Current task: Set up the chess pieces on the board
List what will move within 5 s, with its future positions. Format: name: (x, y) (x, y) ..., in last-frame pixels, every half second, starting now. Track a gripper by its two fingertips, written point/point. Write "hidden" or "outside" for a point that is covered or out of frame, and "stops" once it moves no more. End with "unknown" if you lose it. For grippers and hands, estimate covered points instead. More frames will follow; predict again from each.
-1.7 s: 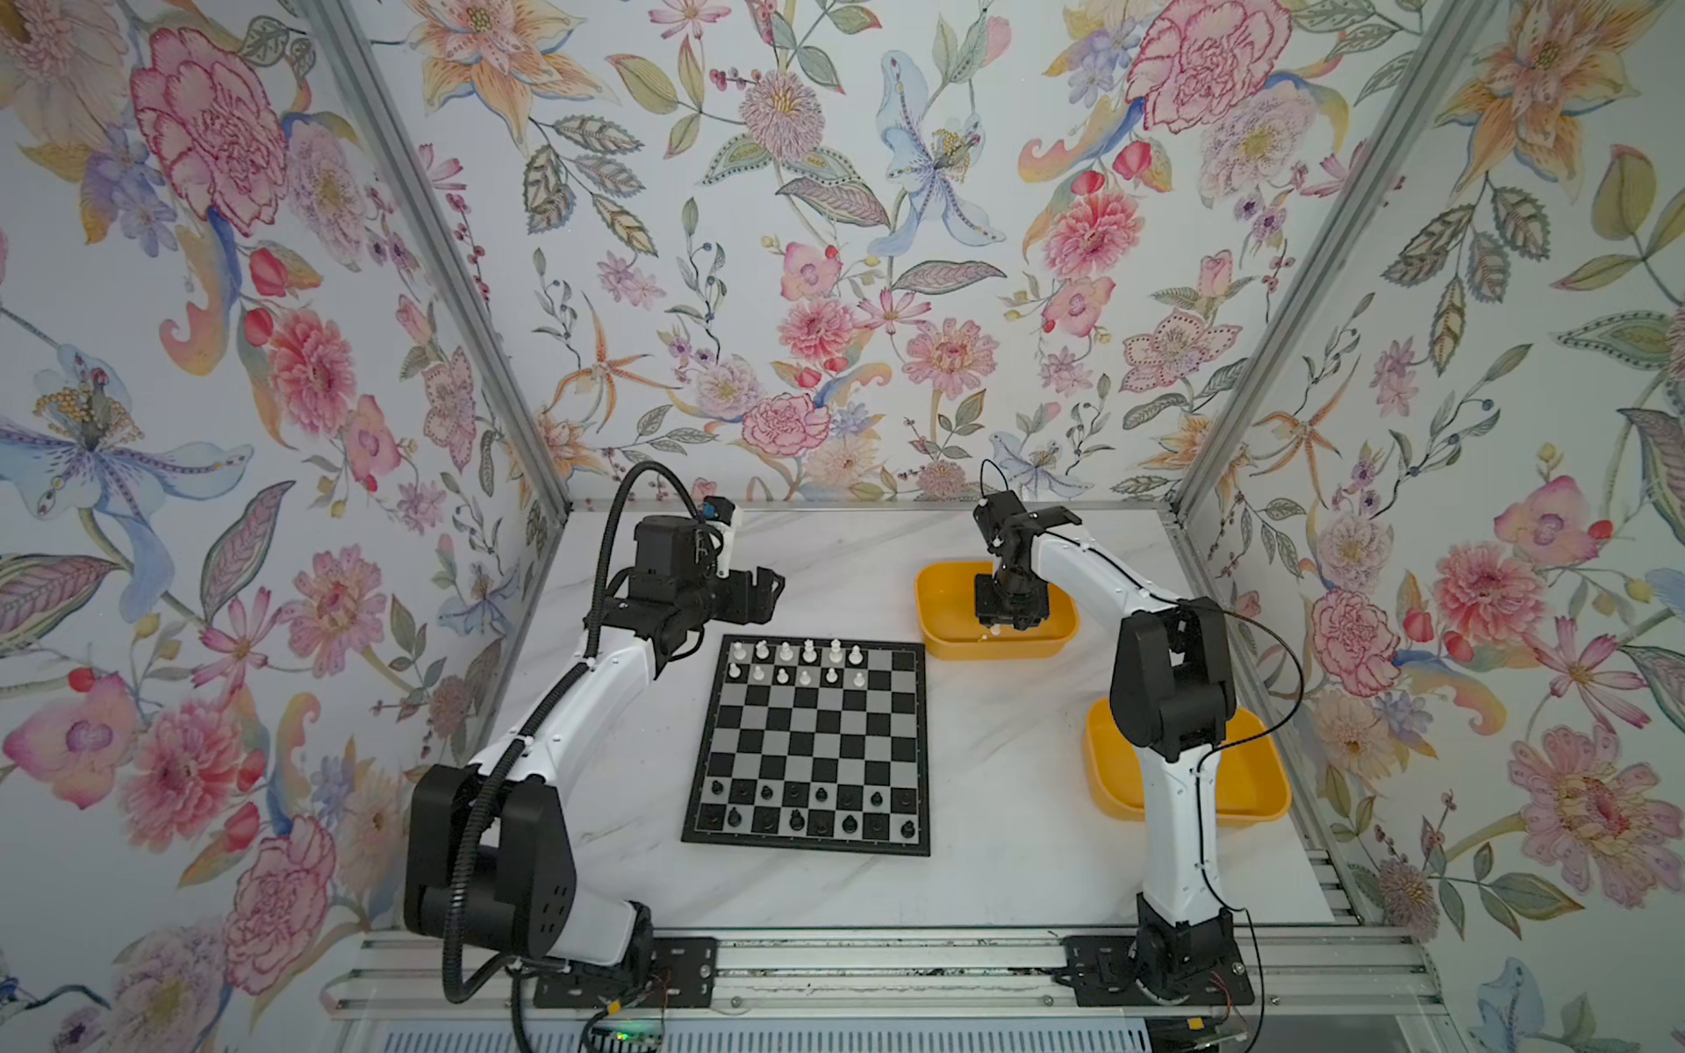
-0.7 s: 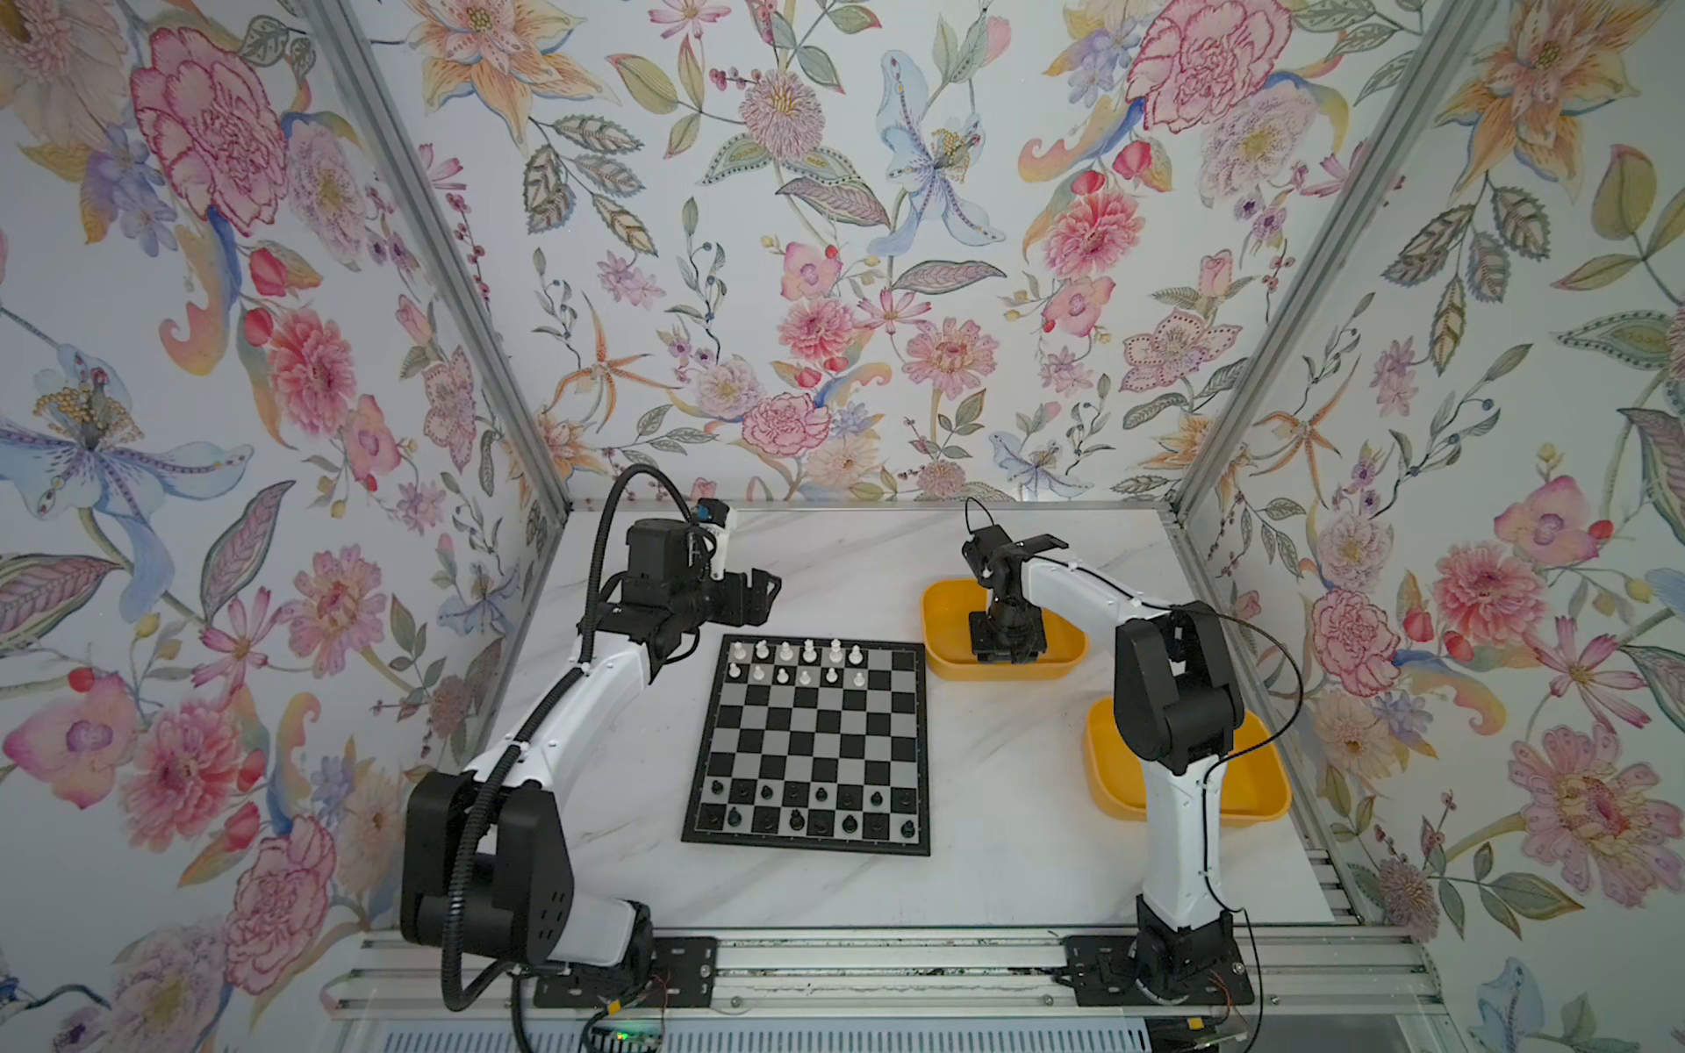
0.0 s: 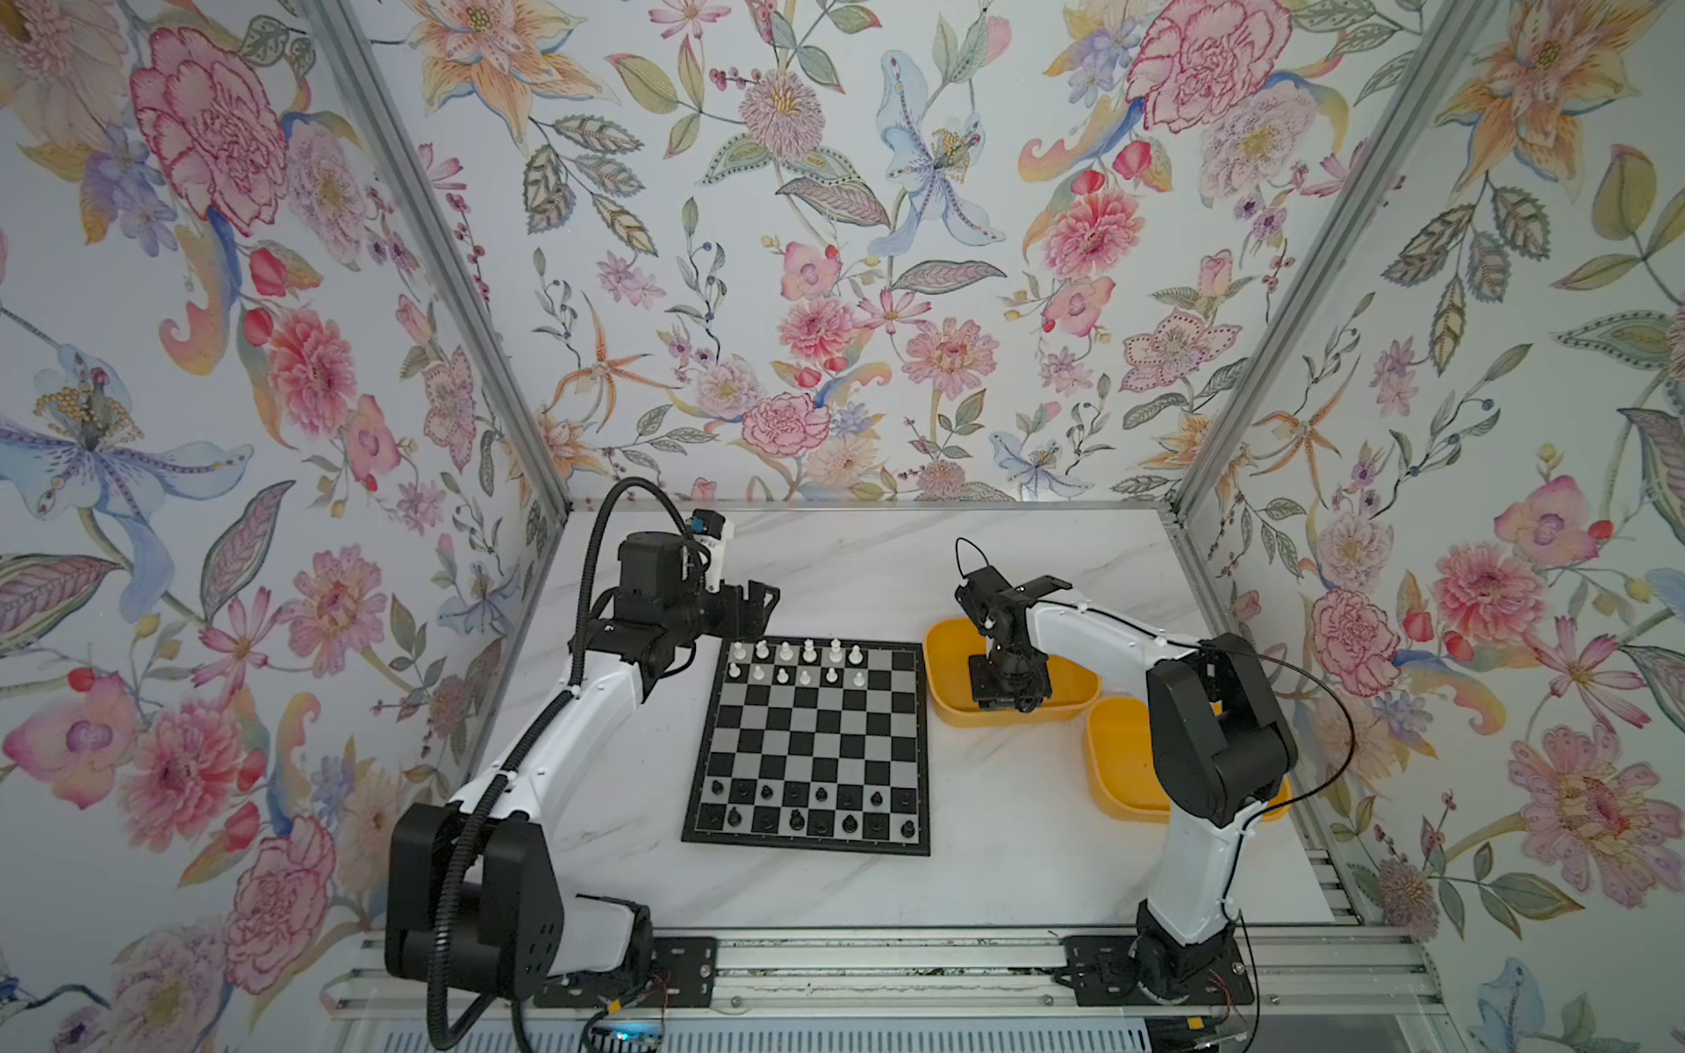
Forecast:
robot's left gripper: (724, 585)/(777, 594) (727, 592)/(779, 600) (765, 580)/(817, 595) (829, 564)/(882, 582) (864, 539)/(914, 560) (864, 535)/(912, 560) (863, 534)/(911, 560) (858, 532)/(906, 557) (855, 531)/(903, 556) (846, 537)/(894, 560) (821, 540)/(871, 562)
robot's right gripper: (988, 707)/(1014, 706) (991, 706)/(1020, 706) (1005, 676)/(1035, 677) (1012, 686)/(1036, 688) (1002, 690)/(1020, 692) (996, 685)/(1014, 687) (993, 668)/(1010, 669) (993, 669)/(1004, 670) (992, 670)/(1002, 671) stops

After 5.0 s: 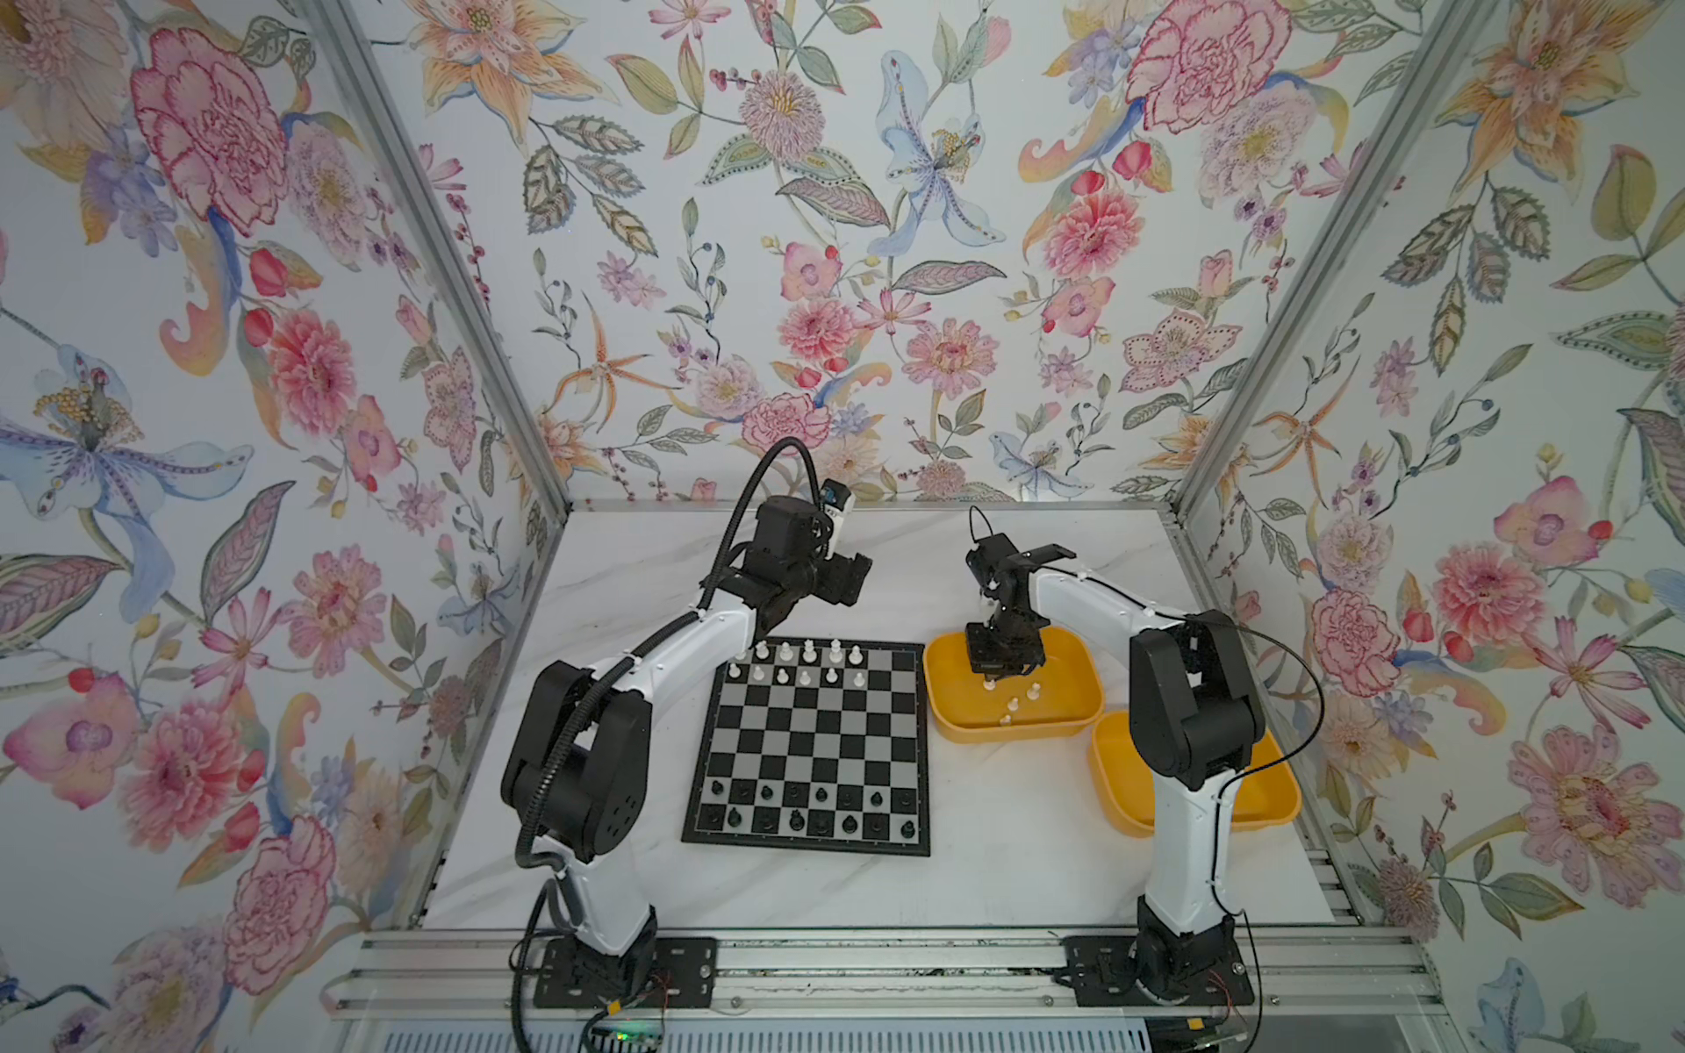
white chess piece: (990, 682) hidden hidden (885, 648) hidden hidden hidden hidden (893, 650) stops
robot's left gripper: (818, 540)/(868, 562) (751, 545)/(807, 560) (725, 554)/(783, 566) (718, 554)/(777, 565) (717, 555)/(775, 566) (714, 557)/(772, 567) (709, 556)/(767, 566) (711, 556)/(768, 566) (711, 557)/(769, 565) (712, 555)/(770, 564) (780, 539)/(835, 557)
robot's right gripper: (987, 676)/(990, 676) (947, 603)/(950, 603) (894, 621)/(897, 621) (885, 635)/(888, 634) (882, 647)/(885, 647) (871, 654)/(875, 653) (876, 652)/(880, 651) (872, 655)/(886, 652) (885, 645)/(906, 642) (898, 615)/(924, 613) (976, 626)/(999, 626)

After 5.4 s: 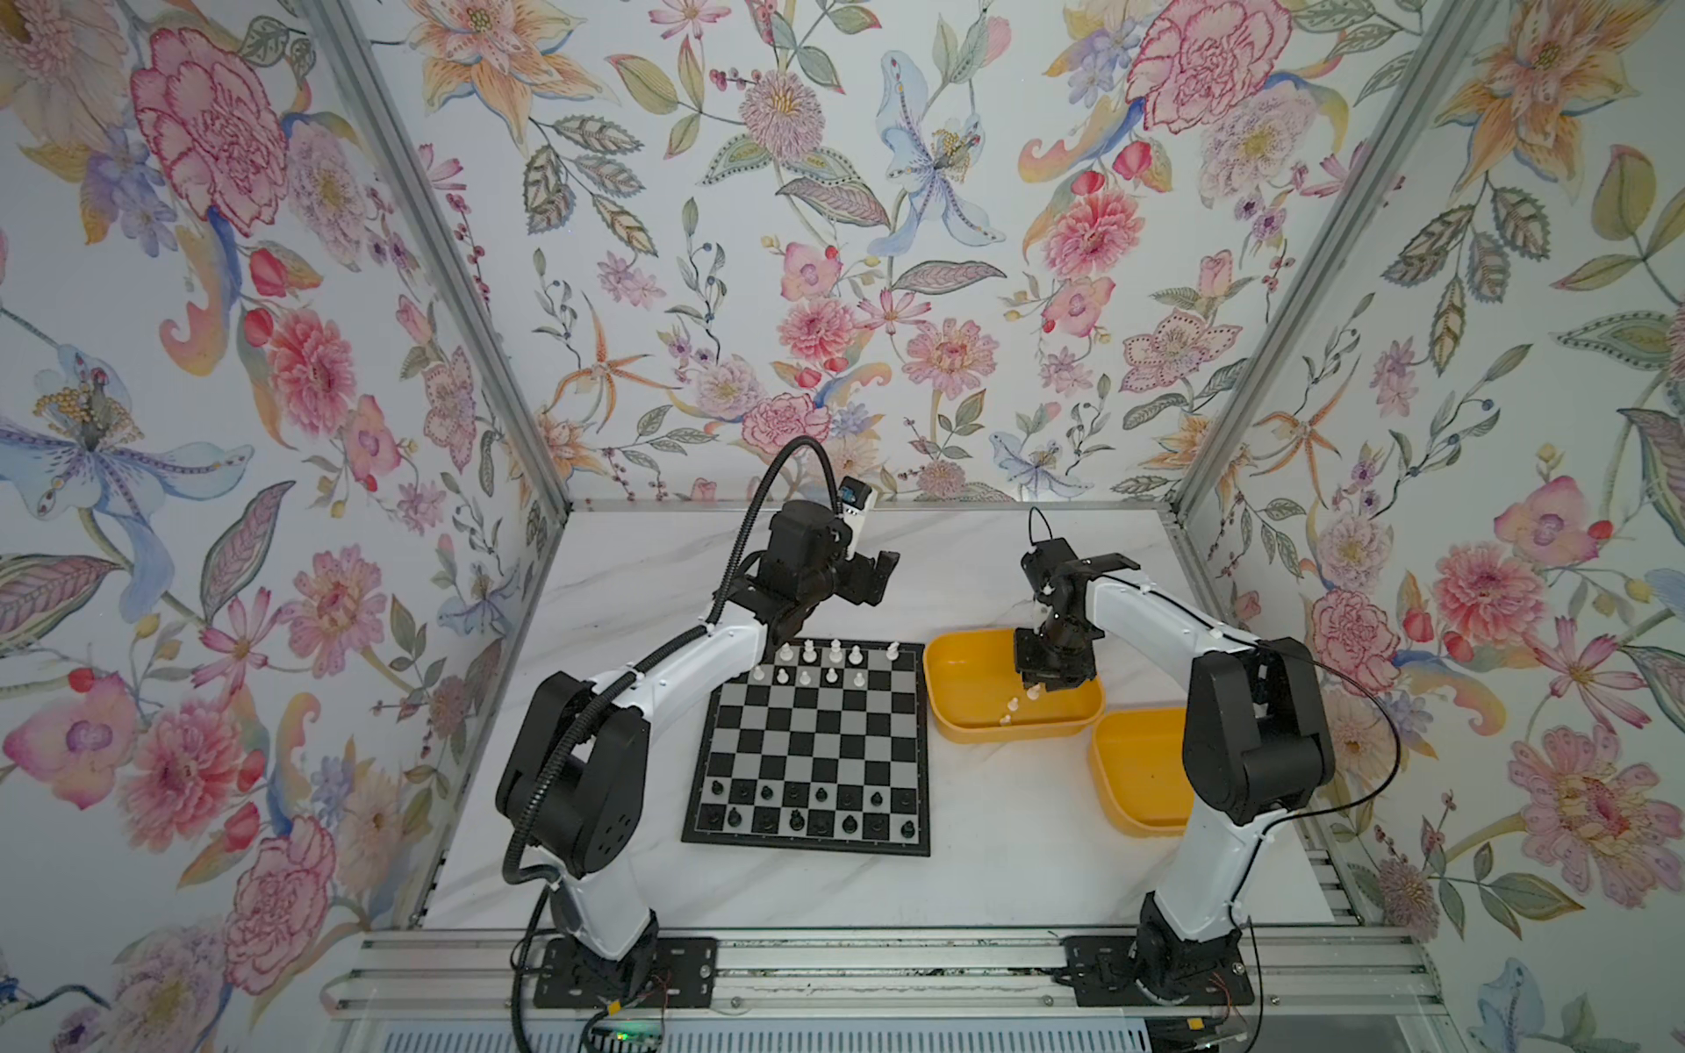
white chess piece: (1035, 692) (1035, 692) (1035, 692) (1034, 692) (1028, 684) (1016, 661) hidden hidden (911, 649) stops
robot's left gripper: (847, 533)/(898, 558) (857, 533)/(907, 558) (854, 535)/(905, 559) (852, 531)/(903, 556) (852, 531)/(903, 556) (809, 552)/(860, 574) (765, 557)/(819, 576) (749, 559)/(805, 576) stops
robot's right gripper: (1025, 684)/(1045, 687) (1032, 682)/(1048, 684) (1029, 683)/(1042, 685) (1027, 686)/(1038, 688) (1027, 684)/(1033, 685) (991, 614)/(996, 614) (920, 609)/(926, 609) (906, 631)/(912, 630) (907, 643)/(912, 642) stops

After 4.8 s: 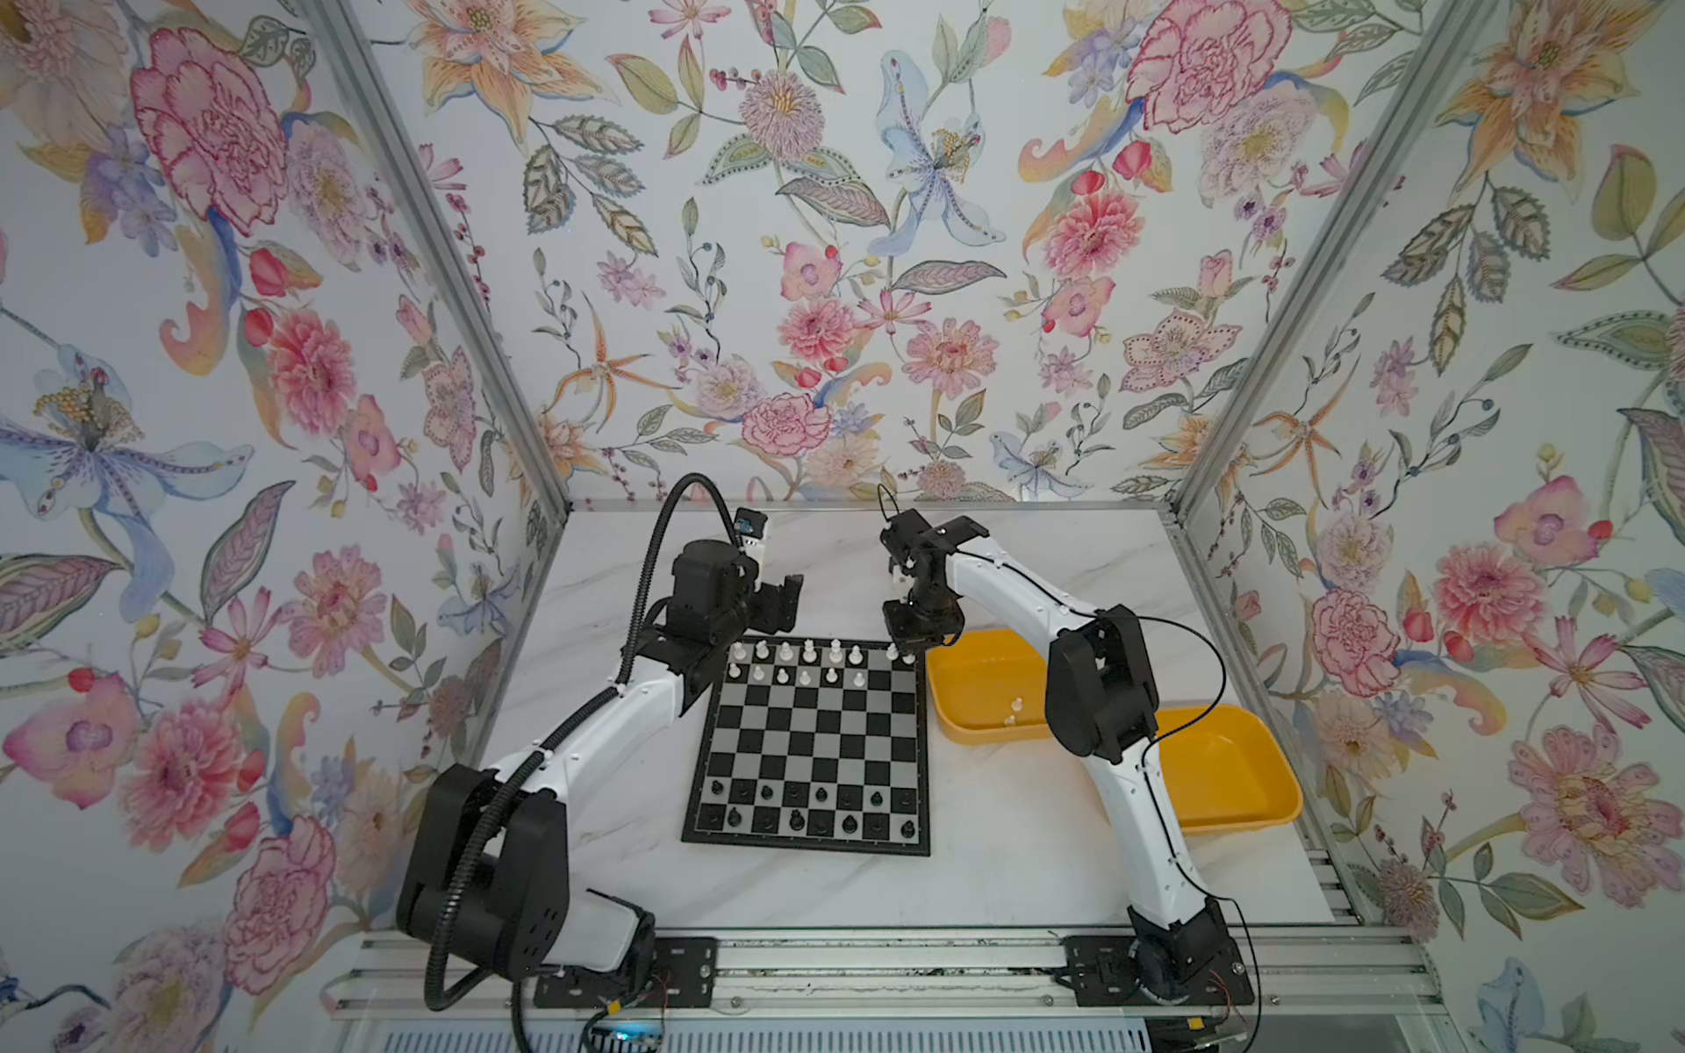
robot's left gripper: (744, 564)/(800, 579) (733, 565)/(789, 579) (726, 569)/(782, 582) (723, 572)/(779, 585) (719, 573)/(776, 585) (717, 577)/(774, 589) (717, 577)/(773, 589) (722, 569)/(778, 582) (784, 548)/(837, 566) (833, 528)/(883, 549) (837, 524)/(885, 545)
robot's right gripper: (904, 652)/(909, 651) (899, 649)/(905, 648) (893, 649)/(899, 648) (884, 653)/(890, 652) (889, 654)/(894, 653) (900, 658)/(912, 656) (898, 656)/(918, 653) (913, 621)/(937, 619) (1003, 680)/(1021, 680) (1018, 688)/(1036, 689) (1019, 691)/(1032, 693)

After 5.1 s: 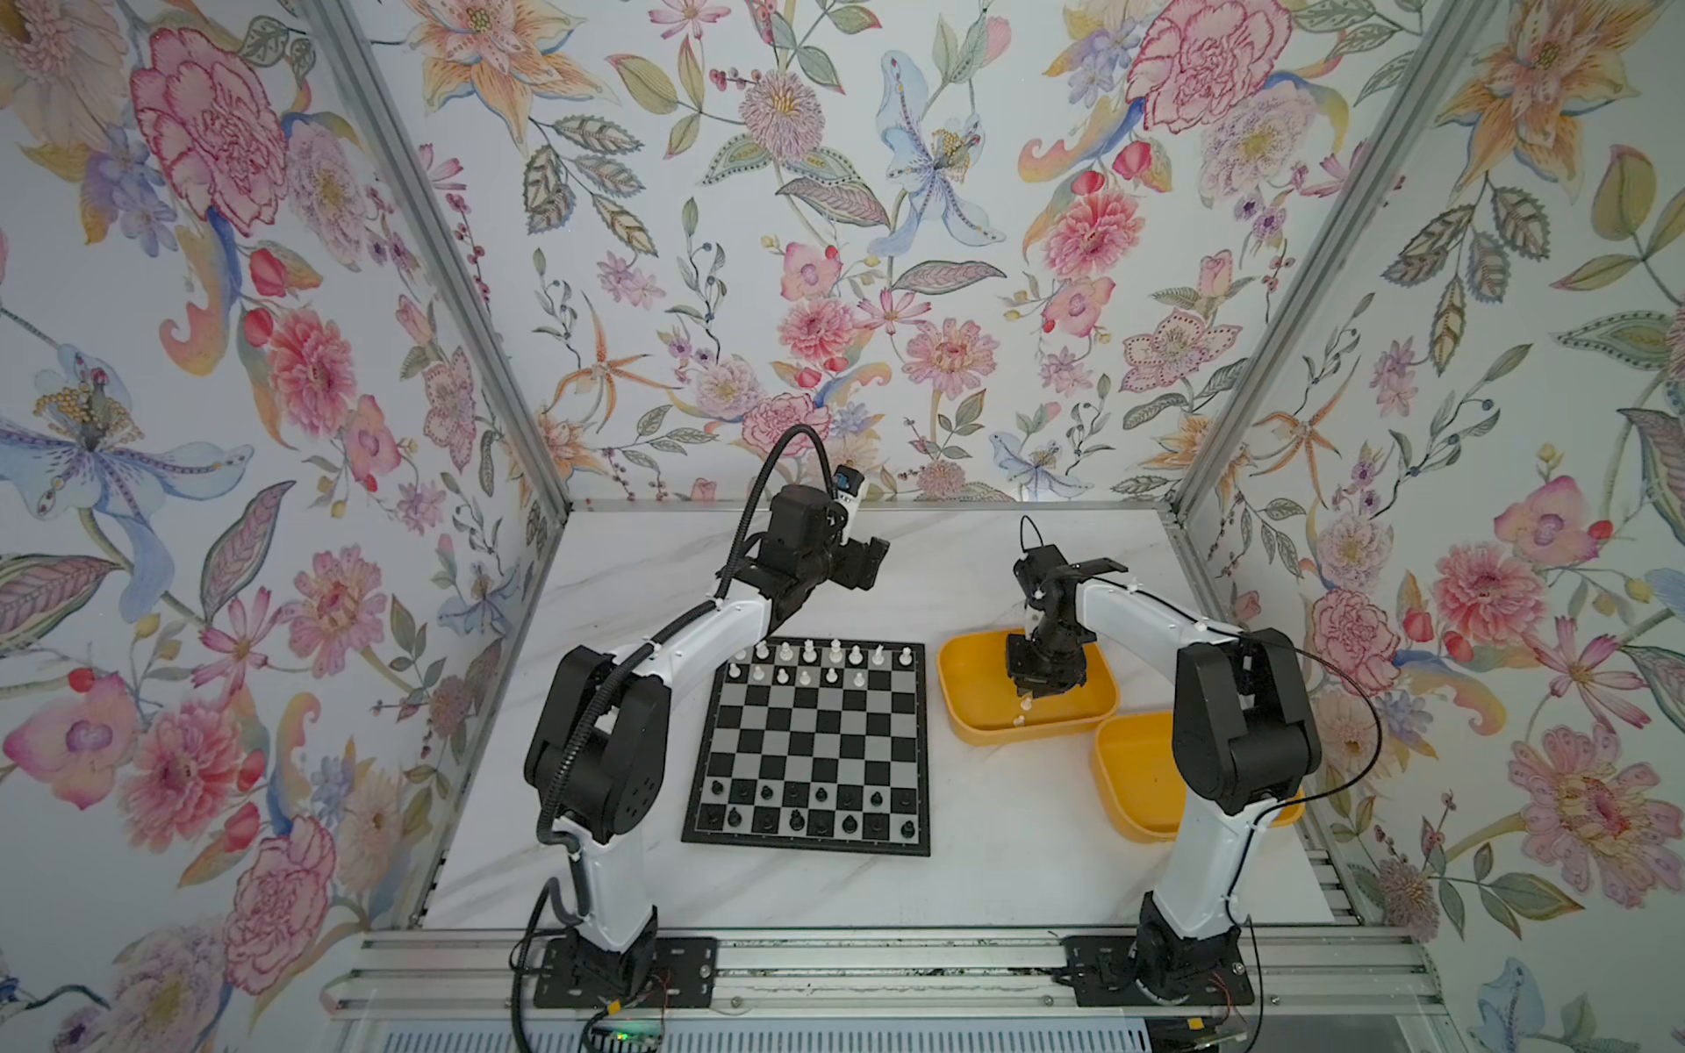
white chess pawn: (1024, 703) (1024, 703) (1024, 703) (1021, 687) hidden hidden hidden (879, 677) stops
robot's left gripper: (837, 524)/(886, 546) (837, 524)/(885, 546) (837, 522)/(885, 545) (836, 528)/(884, 550) (805, 549)/(855, 570) (754, 572)/(808, 590) (728, 580)/(786, 597) (719, 587)/(777, 602) (722, 582)/(779, 597) (724, 575)/(781, 591) (750, 551)/(803, 567)
robot's right gripper: (1019, 692)/(1032, 694) (1019, 699)/(1031, 701) (1021, 697)/(1027, 698) (1019, 682)/(1024, 683) (991, 640)/(996, 641) (916, 649)/(922, 648) (881, 668)/(886, 667) (875, 675)/(880, 673) (872, 675)/(888, 672) (892, 642)/(911, 640) (1080, 671)/(1100, 674)

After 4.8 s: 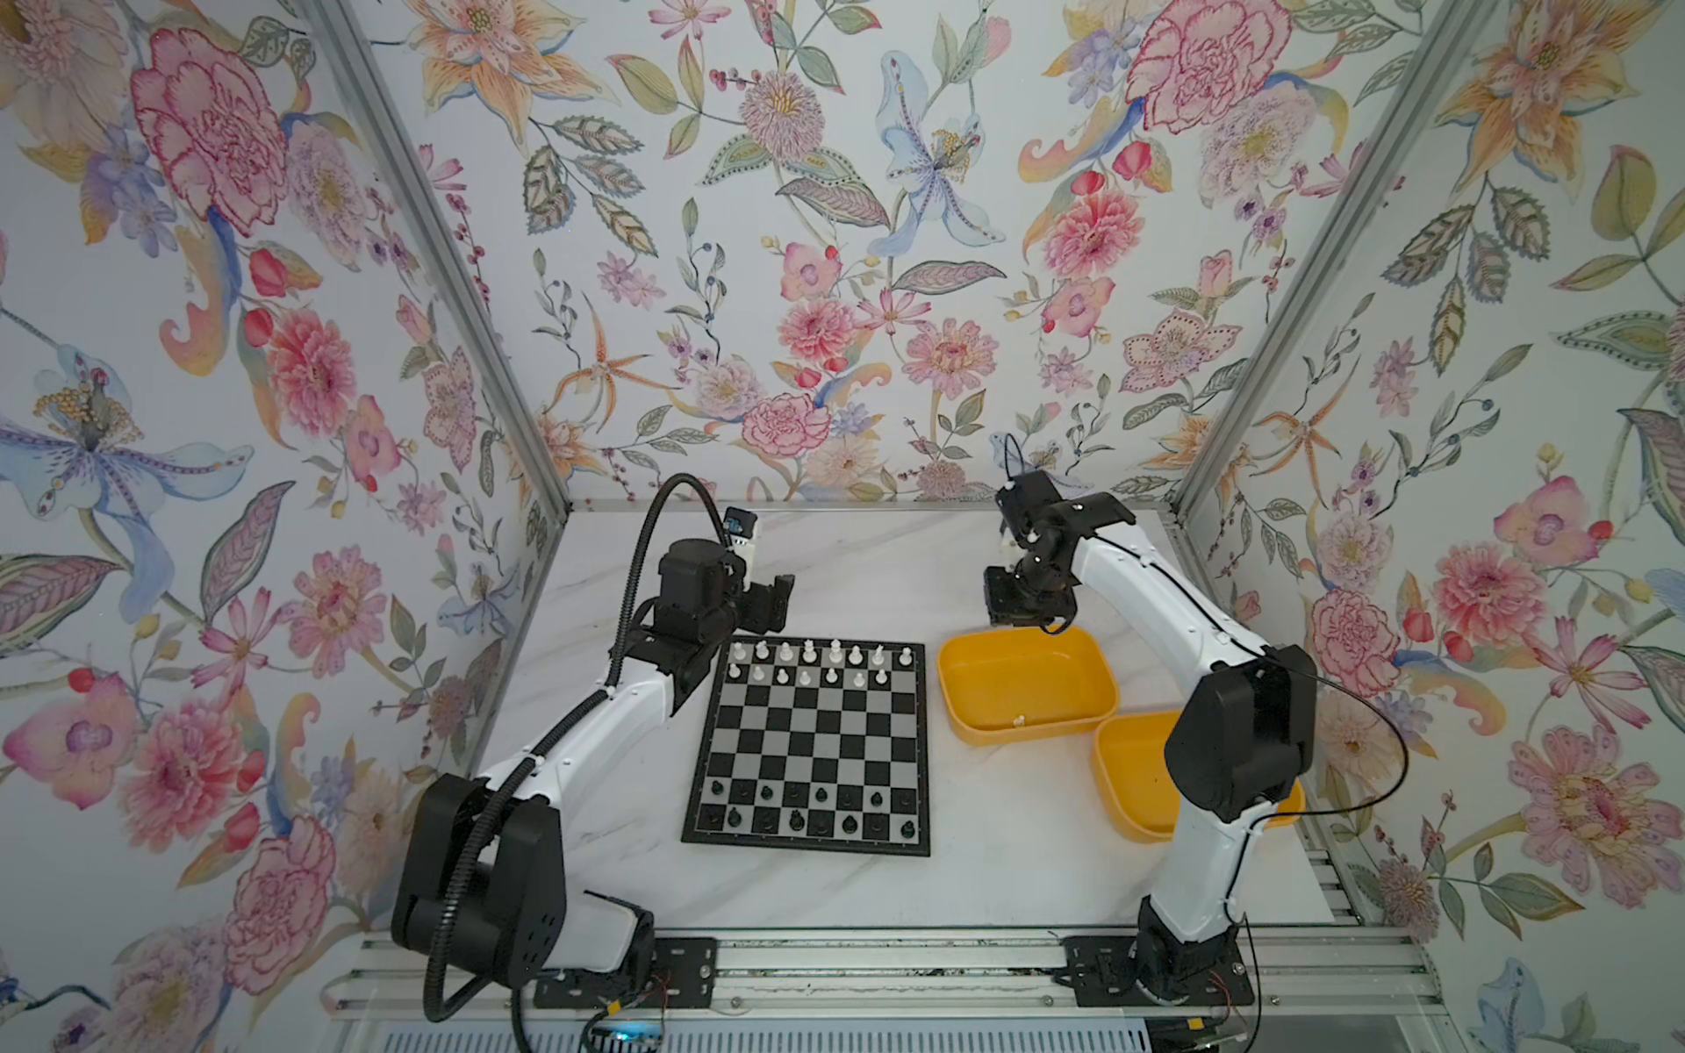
yellow plastic tray: (1027, 682) (1027, 682) (1027, 682) (1027, 682) (1027, 682) (1027, 682) (1027, 682) (1027, 682) (1027, 682) (1025, 695) (1020, 720)
empty yellow plastic tray: (1198, 771) (1198, 771) (1198, 771) (1198, 767) (1199, 757) (1191, 748) (1183, 737) stops
robot's left gripper: (735, 564)/(791, 580) (786, 535)/(836, 553) (817, 510)/(867, 529) (815, 508)/(865, 526) (813, 508)/(864, 525) (816, 507)/(866, 524) (816, 508)/(866, 524) (812, 527)/(861, 544) stops
robot's right gripper: (991, 622)/(1011, 622) (1156, 746)/(1177, 753) (1196, 773)/(1214, 784) (1224, 736)/(1242, 747) (1233, 722)/(1250, 733) (1189, 695)/(1206, 705) (1167, 670)/(1186, 680) (1073, 618)/(1095, 625) (1011, 681)/(1031, 686) (1008, 716)/(1029, 721) (1005, 755)/(1027, 761)

